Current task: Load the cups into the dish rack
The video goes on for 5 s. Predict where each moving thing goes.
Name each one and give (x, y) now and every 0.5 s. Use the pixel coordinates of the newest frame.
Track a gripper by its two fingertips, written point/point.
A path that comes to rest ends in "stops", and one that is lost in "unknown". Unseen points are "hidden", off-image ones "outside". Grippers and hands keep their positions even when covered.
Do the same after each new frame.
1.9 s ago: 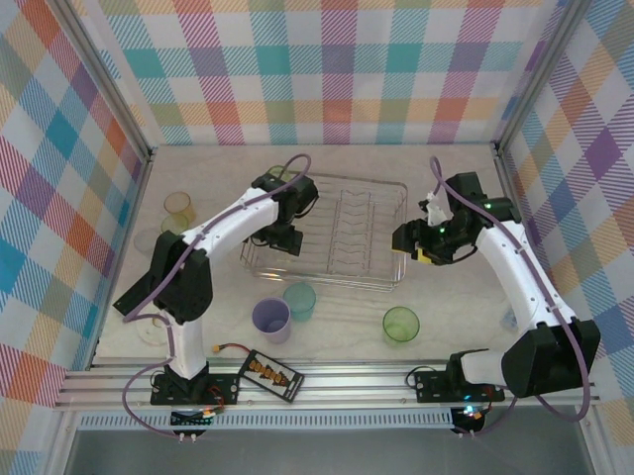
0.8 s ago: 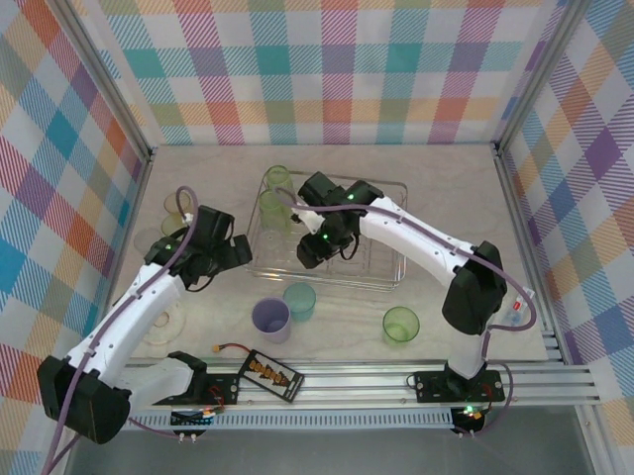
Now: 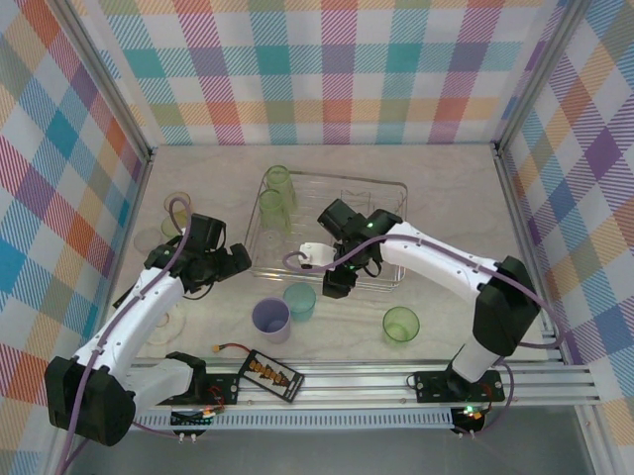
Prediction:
purple plastic cup: (272, 320) (272, 320) (272, 320) (273, 320) (273, 321) (273, 321) (273, 321) (273, 322) (282, 281) (295, 230) (303, 194)
translucent green cup: (280, 187) (280, 187) (280, 189) (280, 196) (279, 201) stops
translucent green cup: (274, 212) (274, 212) (274, 214) (276, 221) (278, 227) stops
small clear glass: (270, 244) (270, 244) (271, 247) (276, 253) (280, 258) (280, 259) hidden hidden hidden (280, 259) (280, 259)
robot's left gripper: (206, 277)/(240, 261) (207, 277)/(241, 261) (210, 277)/(243, 261) (211, 278)/(245, 261) (210, 276)/(244, 260) (201, 271)/(235, 255) (193, 277)/(227, 263) (187, 279)/(221, 264) (188, 280)/(221, 264) (225, 238)/(248, 236) (266, 207)/(278, 210)
robot's right gripper: (327, 290)/(329, 273) (328, 290)/(328, 275) (327, 279)/(327, 279) (337, 285)/(337, 285) (347, 291)/(347, 275) (324, 269)/(339, 250) (288, 310)/(304, 297) (283, 312)/(289, 306) (291, 305)/(291, 305) (329, 214)/(329, 214) (333, 193)/(333, 193)

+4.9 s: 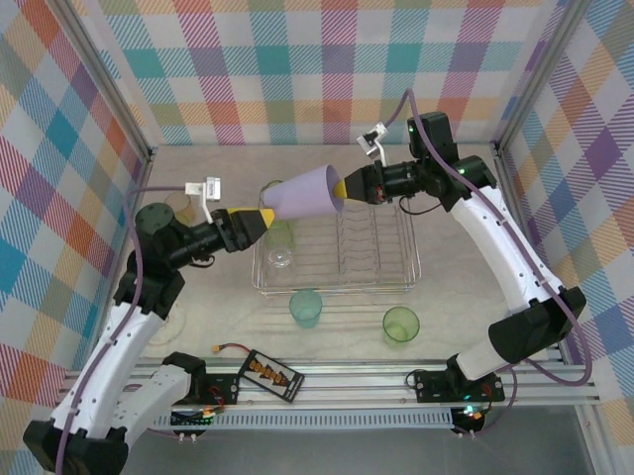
purple plastic cup: (304, 195) (298, 189) (303, 187) (300, 191) (299, 196) (298, 199) (290, 201) (300, 206) (309, 212) (316, 216) (315, 224)
translucent teal cup: (306, 308) (306, 308) (306, 308) (306, 308) (306, 308) (306, 308) (306, 308) (306, 308) (306, 312) (304, 323) (304, 323)
wire dish rack: (336, 237) (336, 237) (336, 237) (336, 237) (336, 237) (336, 237) (336, 237) (336, 237) (334, 240) (331, 247) (329, 248)
translucent green cup: (278, 228) (278, 228) (278, 228) (278, 228) (278, 228) (278, 228) (278, 228) (278, 228) (277, 231) (272, 240) (271, 240)
small clear glass: (280, 259) (280, 259) (280, 259) (280, 259) (280, 259) (280, 259) (280, 259) (280, 259) (279, 263) (275, 272) (273, 272)
robot's left gripper: (259, 211)/(273, 213) (277, 200)/(287, 208) (282, 196)/(288, 201) (280, 201)/(292, 207) (280, 193)/(288, 199) (280, 200)/(290, 204) (256, 201)/(274, 199) (267, 204)/(289, 200) (296, 206)/(320, 205) (298, 206)/(322, 206) (304, 215)/(328, 216)
robot's right gripper: (336, 194)/(336, 194) (328, 190)/(328, 190) (327, 191)/(327, 191) (321, 194)/(321, 194) (319, 198)/(319, 198) (316, 192)/(317, 198) (362, 192)/(371, 201) (407, 238)/(425, 240) (414, 268)/(415, 268) (412, 277)/(412, 277) (409, 278)/(413, 277)

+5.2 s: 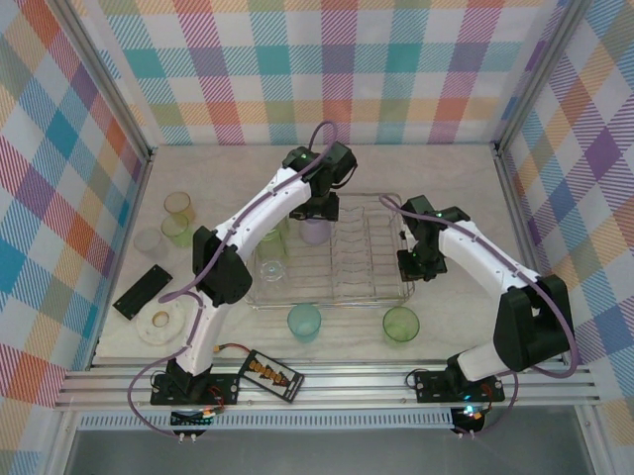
translucent teal cup: (304, 323) (304, 323) (304, 323) (304, 323) (304, 323) (302, 326) (300, 330) (306, 310) (325, 254) (333, 228) (333, 221)
robot's left gripper: (302, 215)/(325, 217) (300, 215)/(323, 218) (296, 214)/(322, 217) (294, 201)/(329, 208) (249, 216)/(290, 218) (208, 256)/(248, 252) (201, 263)/(241, 258) (199, 263)/(238, 255) (272, 218)/(298, 224) (315, 213)/(330, 228) (322, 217)/(332, 229)
robot's right gripper: (407, 278)/(415, 278) (405, 277)/(419, 275) (408, 269)/(431, 267) (401, 264)/(421, 265) (341, 311)/(361, 307) (304, 324)/(321, 318) (313, 322)/(314, 321) (311, 311)/(312, 310) (351, 239)/(351, 239) (346, 225)/(346, 226) (345, 220)/(345, 220)

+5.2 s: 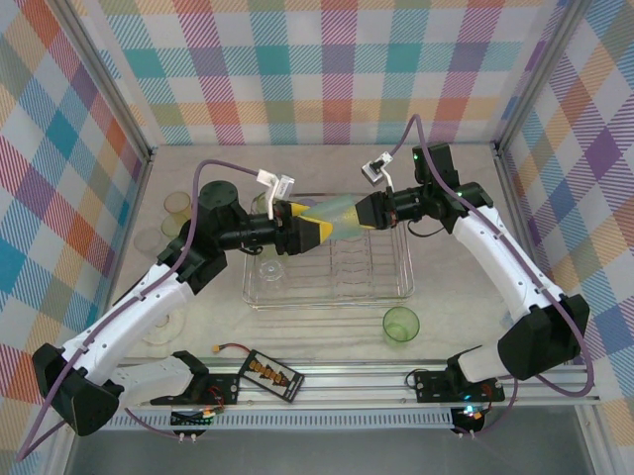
translucent teal cup: (333, 219) (326, 222) (319, 226) (313, 230) (311, 238) (310, 246) (309, 250) (309, 251) (306, 258) (303, 268) (302, 269)
robot's left gripper: (323, 217)/(332, 229) (327, 221)/(336, 230) (306, 222)/(323, 227) (296, 235)/(319, 237) (289, 249)/(312, 254) (293, 246)/(315, 251) (296, 244)/(317, 250) (294, 241)/(317, 249) (291, 229)/(326, 240) (288, 230)/(324, 240) (247, 227)/(287, 230)
robot's right gripper: (344, 220)/(344, 220) (343, 216)/(346, 219) (363, 215)/(378, 218) (394, 228)/(415, 230) (402, 239)/(425, 240) (406, 248)/(431, 249) (397, 263)/(420, 264) (396, 278)/(418, 283) (404, 302)/(428, 307) (409, 314)/(434, 319) (349, 255)/(375, 255)

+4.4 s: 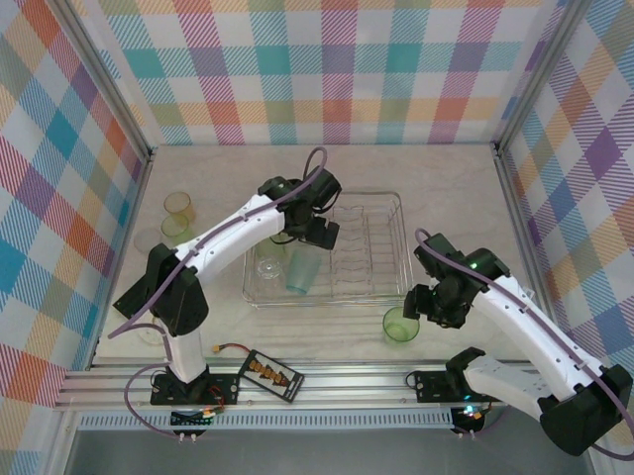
translucent teal cup: (303, 268) (302, 269) (302, 269) (301, 269) (303, 268) (306, 265) (312, 262) (316, 250) (316, 220) (313, 203) (312, 204)
robot's left gripper: (289, 229)/(325, 240) (259, 227)/(298, 232) (226, 242)/(266, 244) (216, 245)/(257, 248) (211, 245)/(251, 249) (214, 245)/(254, 251) (216, 247)/(256, 253) (247, 250)/(281, 268) (277, 233)/(305, 254) (282, 217)/(313, 234) (291, 214)/(322, 228)
robot's right gripper: (411, 316)/(436, 321) (366, 265)/(392, 266) (301, 255)/(329, 252) (294, 265)/(325, 262) (291, 269)/(317, 267) (291, 266)/(318, 264) (295, 263)/(319, 260) (310, 240)/(332, 244) (308, 208)/(323, 223) (310, 194)/(323, 210) (309, 194)/(322, 209)

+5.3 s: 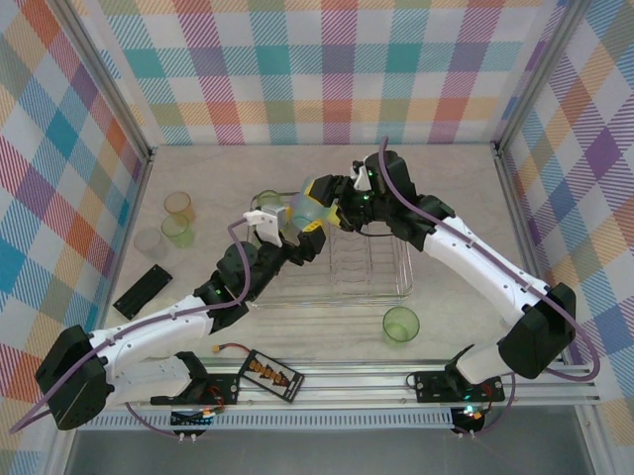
robot's left gripper: (292, 211)/(321, 220) (298, 207)/(318, 210) (298, 207)/(324, 210) (298, 208)/(324, 210) (295, 214)/(320, 221) (291, 209)/(315, 217) (280, 207)/(306, 213) (285, 208)/(310, 212) (289, 208)/(309, 210) stops
robot's right gripper: (308, 195)/(322, 211) (308, 196)/(321, 212) (307, 199)/(321, 214) (306, 199)/(319, 215) (300, 192)/(311, 209) (298, 187)/(307, 205) (300, 191)/(310, 209) (302, 191)/(312, 209) (301, 189)/(311, 207) (300, 187)/(312, 208) (299, 192)/(320, 217)

